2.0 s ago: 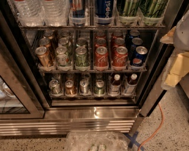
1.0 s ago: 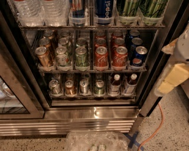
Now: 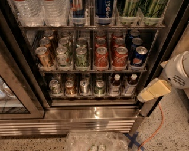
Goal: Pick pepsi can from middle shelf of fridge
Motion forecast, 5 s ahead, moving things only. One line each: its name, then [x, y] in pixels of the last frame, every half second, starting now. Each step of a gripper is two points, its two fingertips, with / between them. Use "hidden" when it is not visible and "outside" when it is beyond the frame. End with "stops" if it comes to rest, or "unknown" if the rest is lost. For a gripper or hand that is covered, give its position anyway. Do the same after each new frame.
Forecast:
robot gripper: [140, 99]/[162, 64] [134, 99]/[158, 68] [129, 99]/[155, 72] [117, 99]/[148, 80] [107, 96]/[142, 85] [107, 91]/[141, 82] [109, 89]/[136, 83] [118, 82]/[133, 79] [122, 77]/[137, 75] [124, 72]/[139, 70] [122, 70]/[139, 68]

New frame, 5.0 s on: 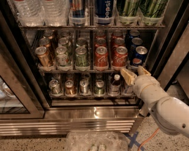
blue pepsi can: [139, 57] [139, 57] [139, 57] [139, 57] [139, 57] [139, 57] [139, 57] [139, 57] [140, 57] [141, 51] [140, 47]
robot gripper: [122, 70]/[139, 68] [124, 67]/[142, 66] [127, 65]/[144, 63] [128, 62]/[145, 61] [128, 59]/[146, 58] [129, 57]/[147, 56] [129, 55]/[148, 55] [130, 54]/[148, 55] [131, 54]/[149, 55] [132, 48]/[152, 48] [131, 43]/[152, 43]

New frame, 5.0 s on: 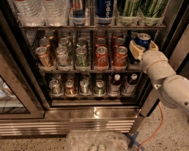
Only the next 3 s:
blue pepsi can: [140, 47] [140, 45] [140, 45] [139, 45] [138, 45] [130, 49] [121, 60]
blue pepsi can: [134, 46] [135, 50] [135, 51] [136, 53] [136, 55] [138, 56] [140, 57]
blue pepsi can: [131, 38] [131, 38] [131, 38] [131, 40] [132, 41] hidden [135, 48]
robot gripper: [131, 43]/[152, 43] [131, 40]/[151, 40] [131, 40]/[151, 39] [130, 39]/[150, 39] [130, 39]/[149, 39] [122, 44]/[142, 43] [113, 55]/[133, 53]

